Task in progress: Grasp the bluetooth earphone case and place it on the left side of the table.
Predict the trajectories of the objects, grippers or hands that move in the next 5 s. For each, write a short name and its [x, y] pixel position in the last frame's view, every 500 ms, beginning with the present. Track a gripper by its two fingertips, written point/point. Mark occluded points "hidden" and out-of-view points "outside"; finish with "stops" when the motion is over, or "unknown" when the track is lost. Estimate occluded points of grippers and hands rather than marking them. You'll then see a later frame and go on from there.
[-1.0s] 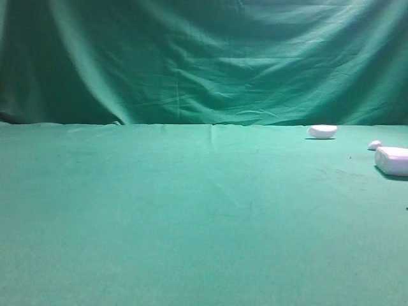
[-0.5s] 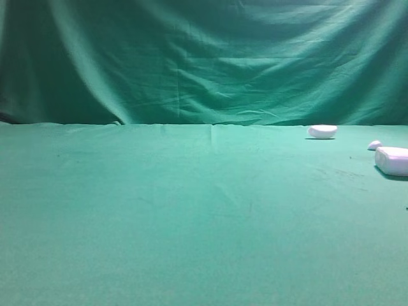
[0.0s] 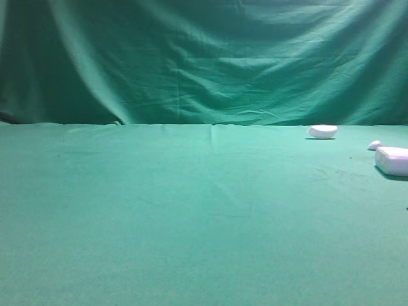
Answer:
white earphone case: [393, 161] [393, 161] [393, 161] [393, 161] [393, 161] [393, 161] [395, 161] [392, 129] [282, 123] [146, 127] [10, 130]
black robot gripper: outside outside outside outside outside [357, 148]/[407, 148] [375, 168]/[407, 167] [371, 140]/[407, 138] [263, 133]/[301, 133] [131, 135]/[167, 137] [0, 138]/[34, 141]

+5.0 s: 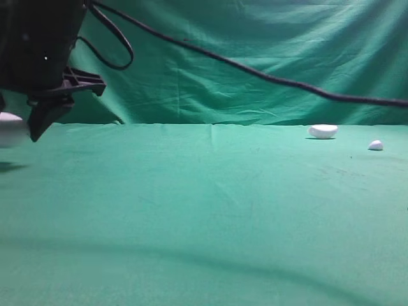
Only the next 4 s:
white earphone case: [10, 130] [14, 150] [15, 156] stops
black robot gripper: [0, 138]/[34, 141] [0, 151]/[52, 152] [0, 70]/[52, 71] outside outside outside outside outside outside

